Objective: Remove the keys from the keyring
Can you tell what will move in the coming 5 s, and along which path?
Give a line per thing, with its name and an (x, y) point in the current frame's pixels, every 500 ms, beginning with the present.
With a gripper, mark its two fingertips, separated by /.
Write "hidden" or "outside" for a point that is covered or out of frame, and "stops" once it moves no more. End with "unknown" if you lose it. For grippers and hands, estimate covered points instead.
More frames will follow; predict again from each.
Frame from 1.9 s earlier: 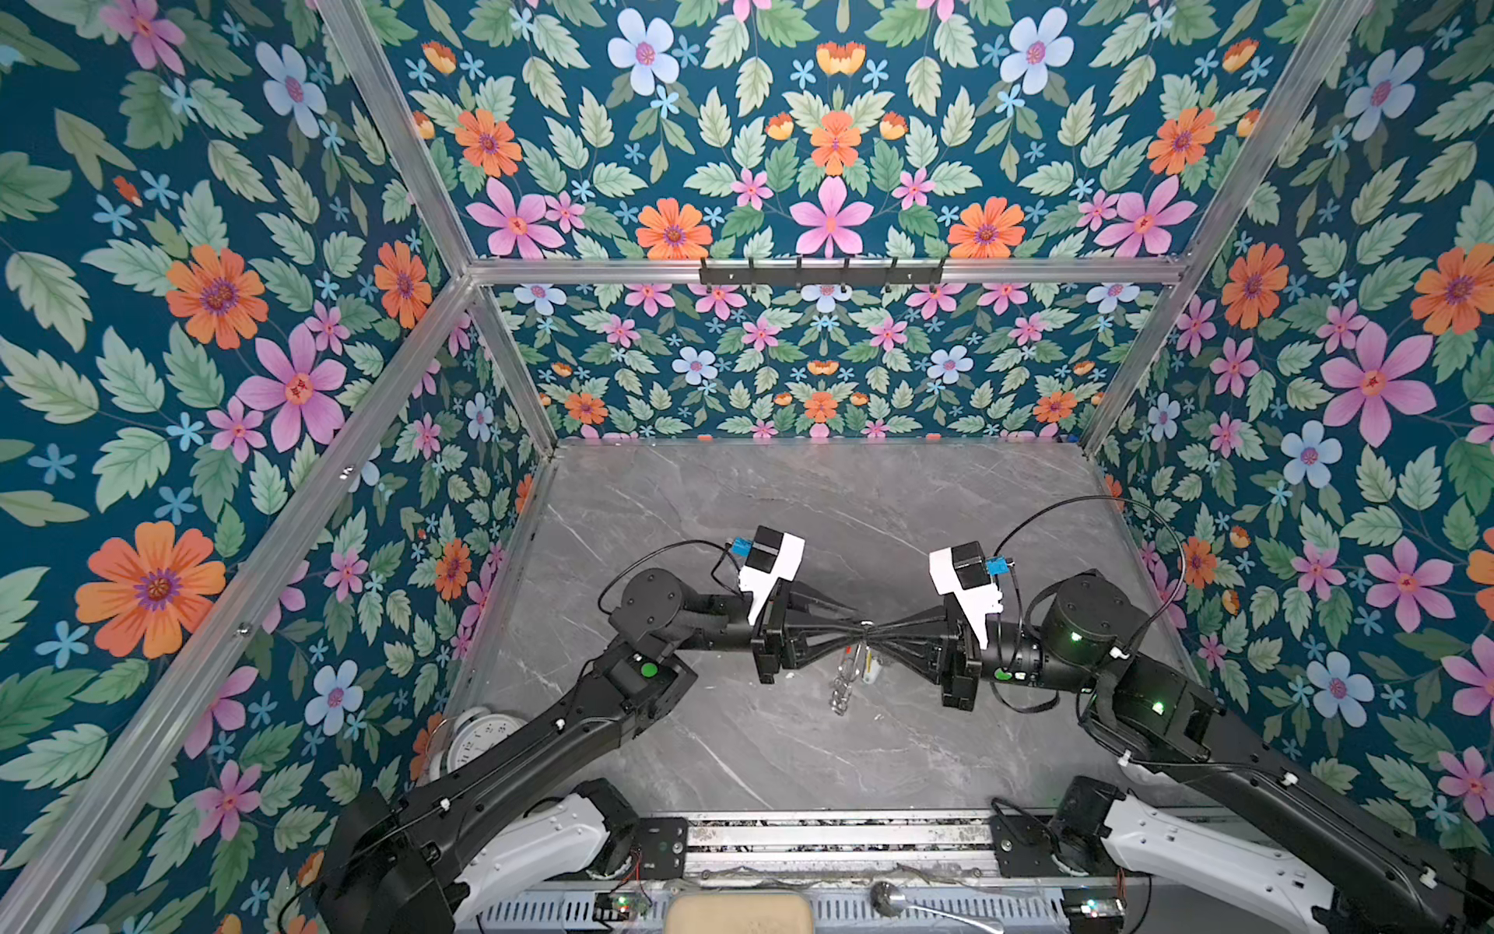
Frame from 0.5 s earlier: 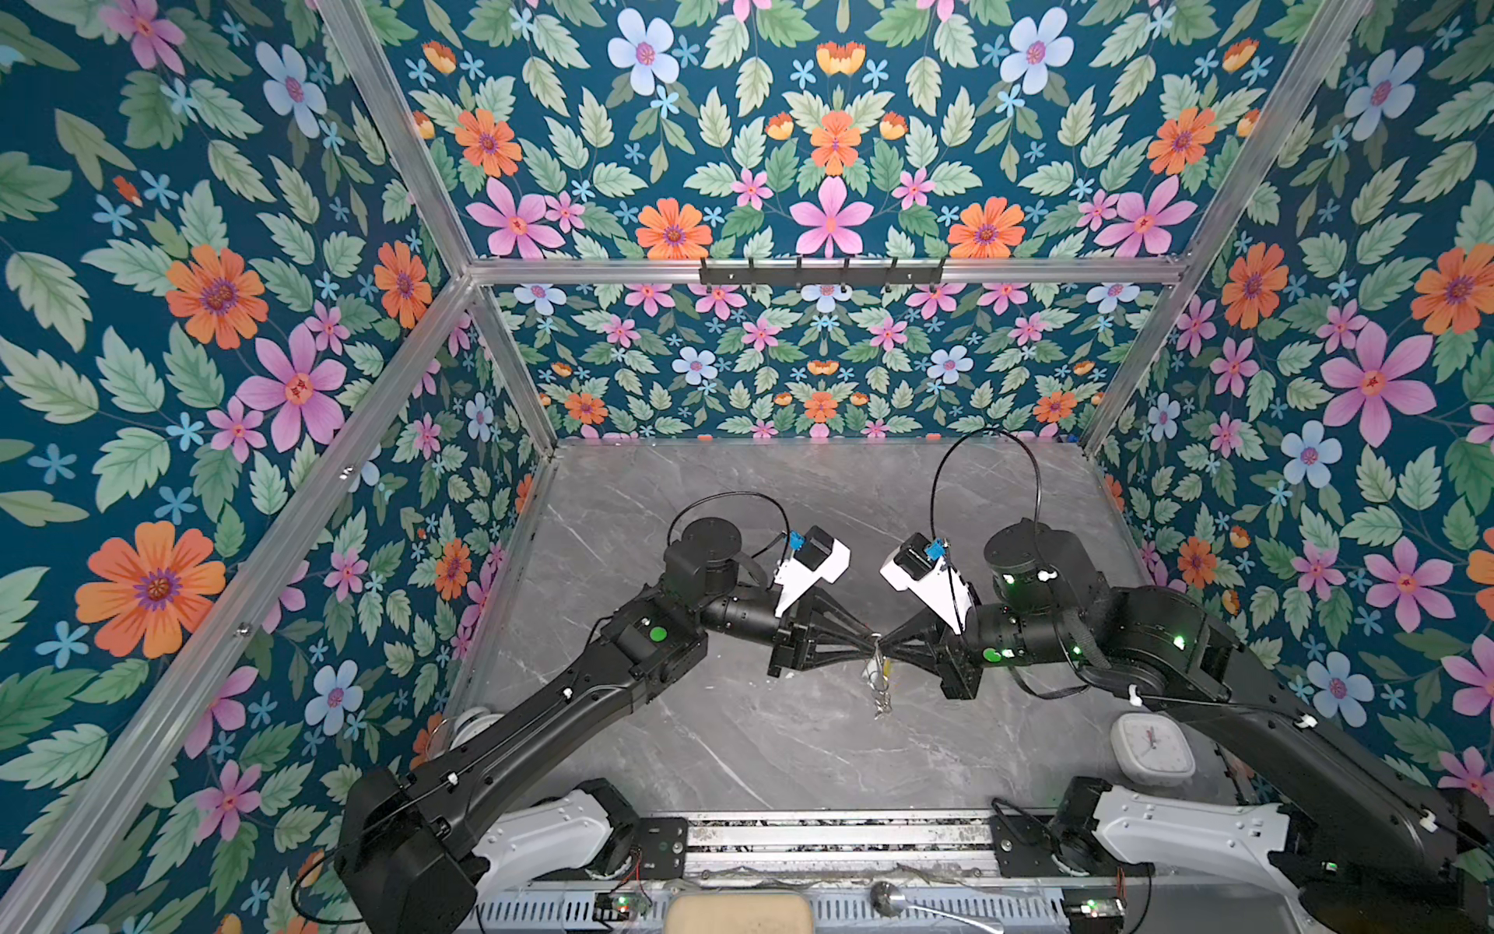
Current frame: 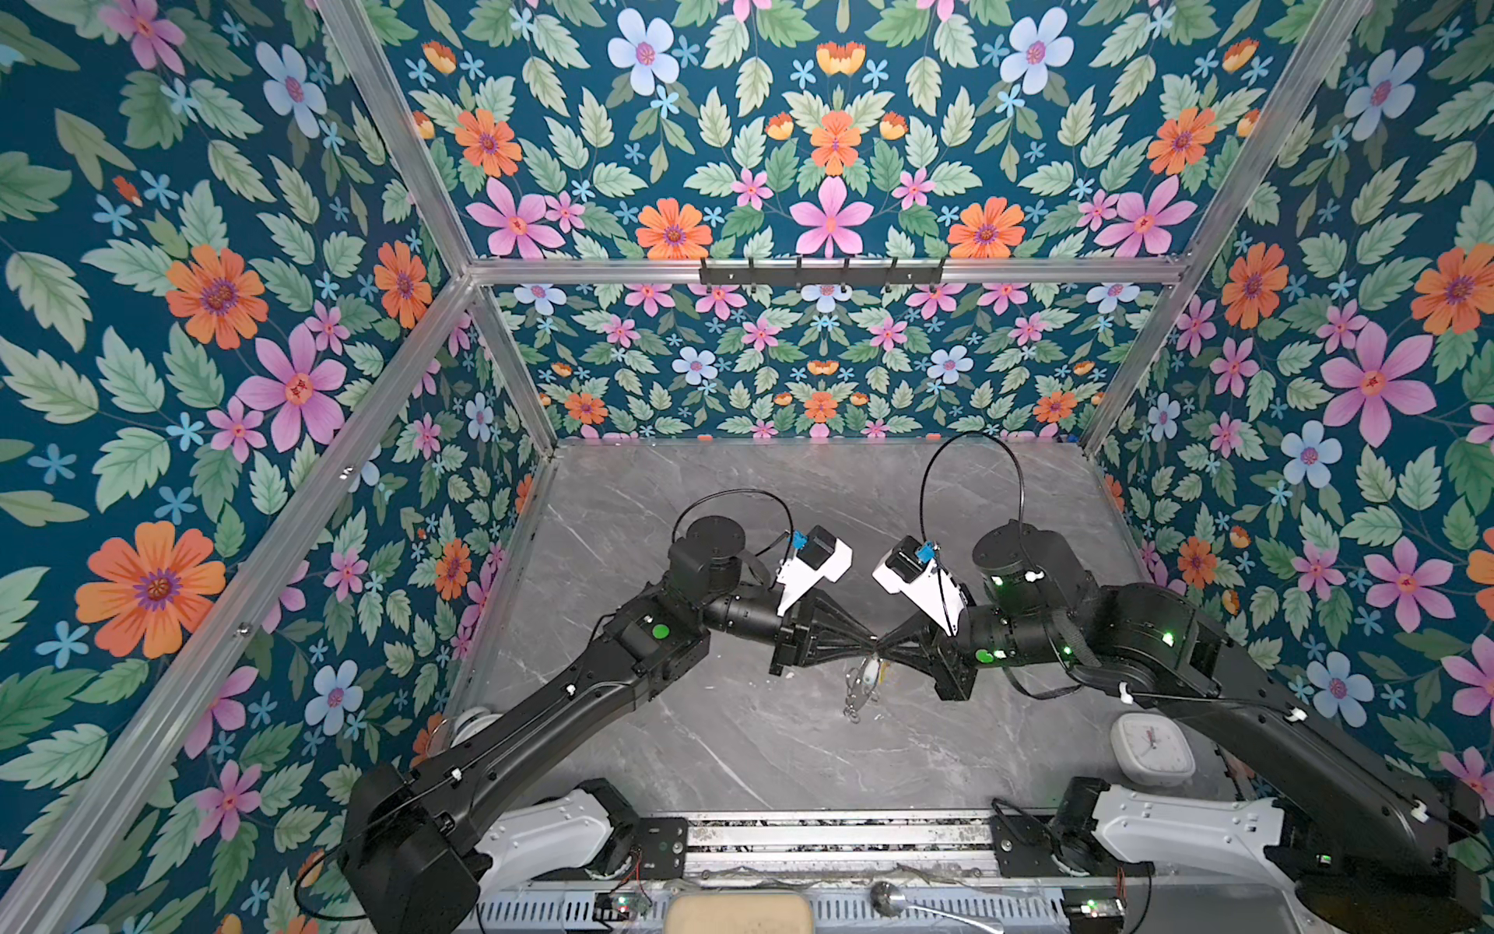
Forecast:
large metal keyring with red grip: (864, 677) (861, 679) (864, 677) (866, 673) (860, 665) (844, 654) (841, 646) (850, 641) (826, 624) (812, 626) (807, 632)
key with yellow tag: (878, 668) (878, 677) (874, 675) (872, 672) (872, 670) (856, 661) (852, 663) (855, 668) (880, 660) (858, 653) (827, 649)
robot's left gripper: (876, 644)/(876, 649) (877, 647)/(877, 647) (870, 647)/(870, 647) (871, 643)/(871, 643) (871, 637)/(871, 637) (870, 632)/(870, 632) (872, 628)/(872, 628) (866, 624)/(866, 624) (835, 600)/(835, 600) (811, 596)/(811, 596) (812, 600)/(812, 600)
robot's right gripper: (880, 648)/(880, 648) (878, 653)/(879, 651) (887, 661)/(895, 634) (872, 657)/(875, 641) (874, 650)/(874, 646) (874, 647)/(874, 646) (865, 652)/(865, 651) (869, 659)/(869, 658) (900, 651)/(900, 651) (879, 641)/(880, 641) (838, 638)/(838, 638)

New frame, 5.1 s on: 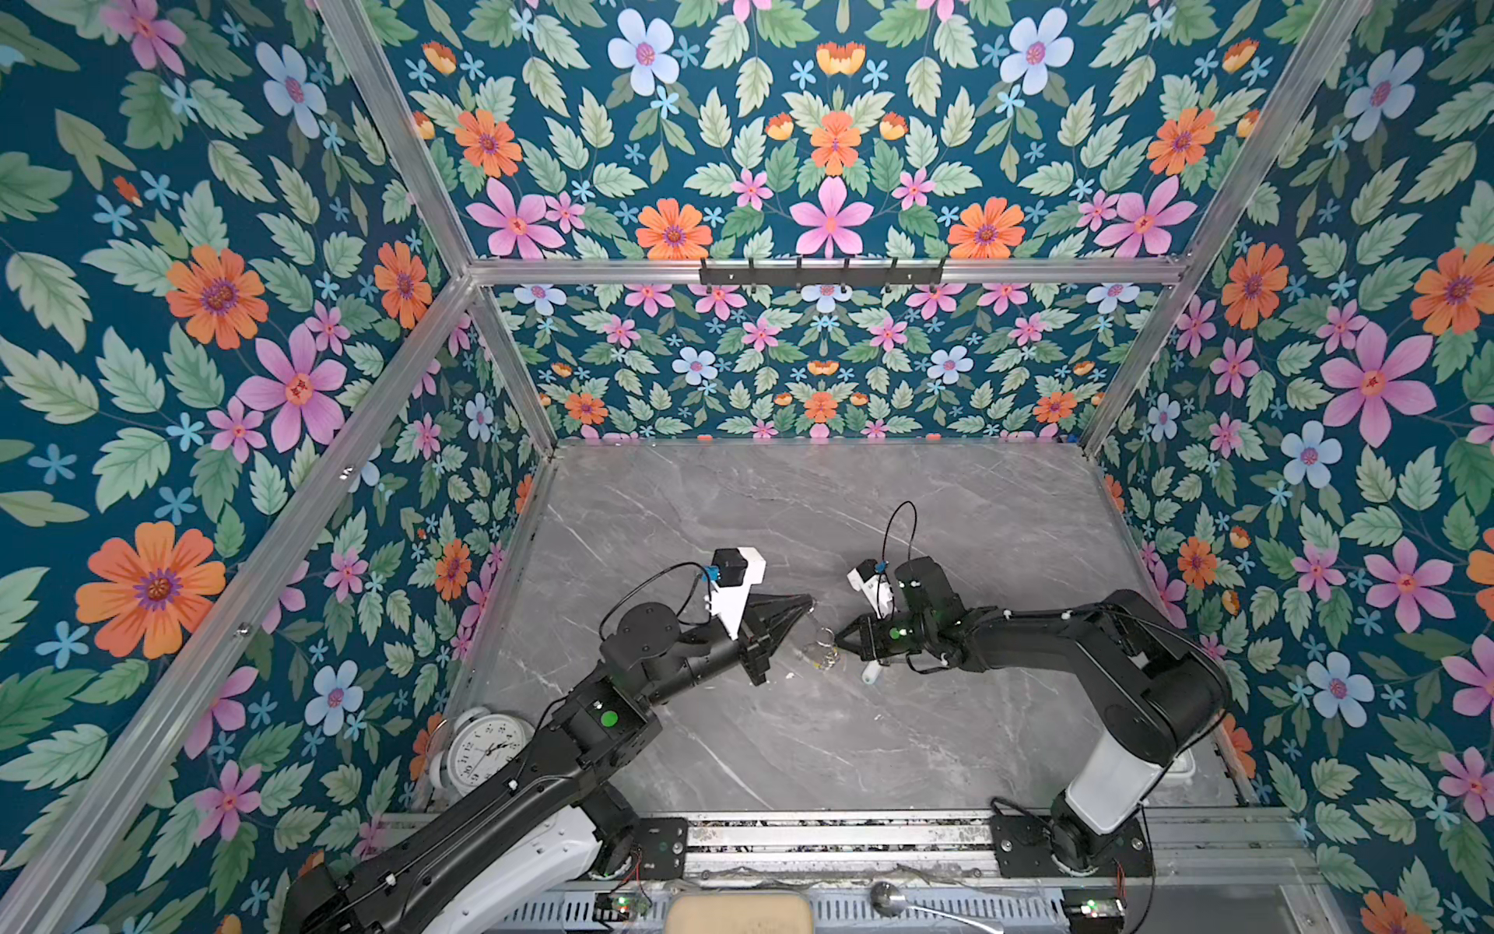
large metal keyring with red grip: (808, 633) (808, 640) (805, 635) (812, 616) (815, 616) (817, 623) (815, 632) (784, 683) (774, 703) stops
robot's left gripper: (812, 600)/(812, 600) (812, 600)/(812, 600) (815, 597)/(815, 597) (824, 586)/(824, 586) (831, 582)/(831, 582) (831, 582)/(831, 582) (807, 557)/(844, 604) (779, 555)/(818, 607) (770, 557)/(812, 605) (737, 539)/(794, 571) (629, 529)/(691, 528)
robot's right gripper: (836, 640)/(836, 640) (829, 633)/(846, 631) (861, 592)/(880, 586) (834, 634)/(852, 606) (819, 621)/(834, 603) (830, 614)/(831, 613) (843, 619)/(844, 618) (796, 660)/(797, 660) (774, 681)/(797, 670) (800, 669)/(838, 641) (857, 608)/(909, 587)

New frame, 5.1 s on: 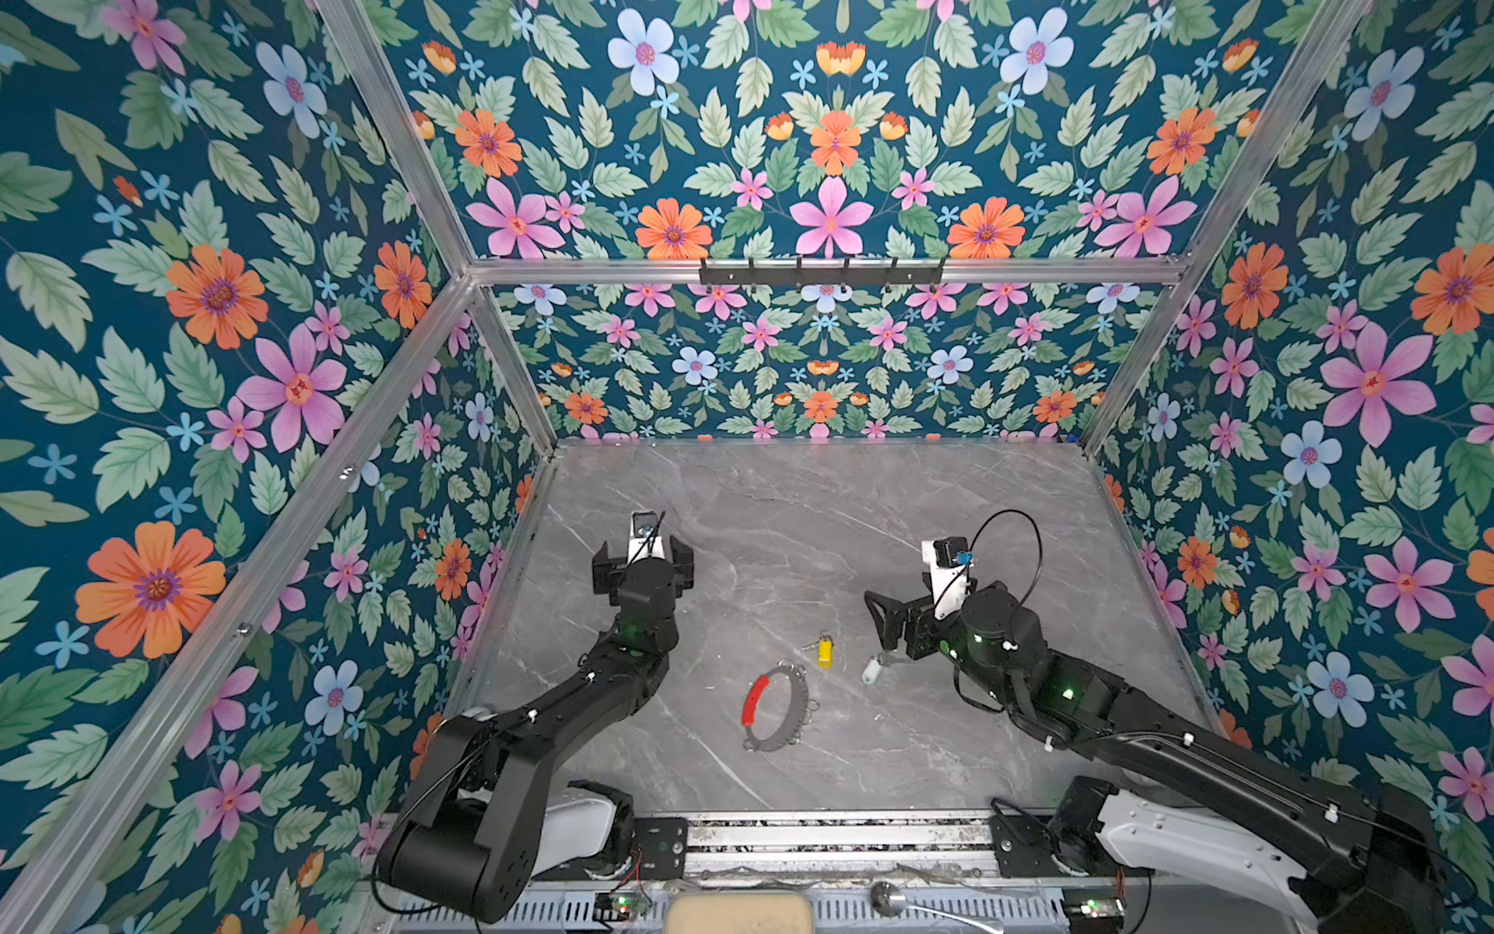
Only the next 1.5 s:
robot's left gripper: (610, 543)/(670, 538) (592, 567)/(649, 562) stops
robot's right gripper: (868, 597)/(922, 579) (931, 574)/(991, 569) (1017, 572)/(1079, 587) (1004, 578)/(1062, 587)

